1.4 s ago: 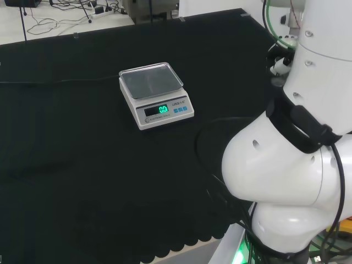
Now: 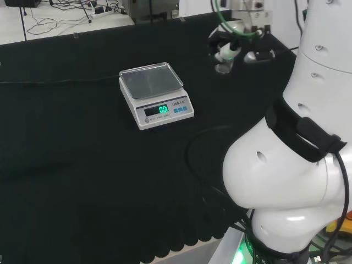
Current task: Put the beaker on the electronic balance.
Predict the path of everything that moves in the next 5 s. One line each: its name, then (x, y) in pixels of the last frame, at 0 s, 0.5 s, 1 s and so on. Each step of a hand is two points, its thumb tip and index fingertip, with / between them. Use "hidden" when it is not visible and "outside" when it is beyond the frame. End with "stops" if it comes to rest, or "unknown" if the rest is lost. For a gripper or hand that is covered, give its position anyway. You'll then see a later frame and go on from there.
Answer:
clear glass beaker: (224, 59) (205, 60) (186, 62) (170, 64) (162, 70) (158, 74) stops
five-fingered robot hand: (213, 61)/(220, 48) (195, 62)/(201, 50) (177, 63)/(181, 51) (161, 66)/(164, 54) (152, 72)/(156, 60) (150, 74)/(153, 63) (152, 76)/(155, 65) (148, 79)/(151, 66) (147, 85)/(146, 68) (146, 91)/(141, 71) (144, 79)/(137, 55)

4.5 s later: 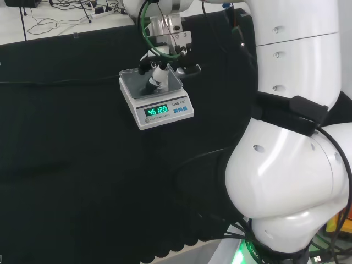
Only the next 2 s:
five-fingered robot hand: (146, 91)/(141, 71) (144, 79)/(137, 55) (155, 60)/(147, 37) (173, 44)/(166, 23) (207, 42)/(202, 26)

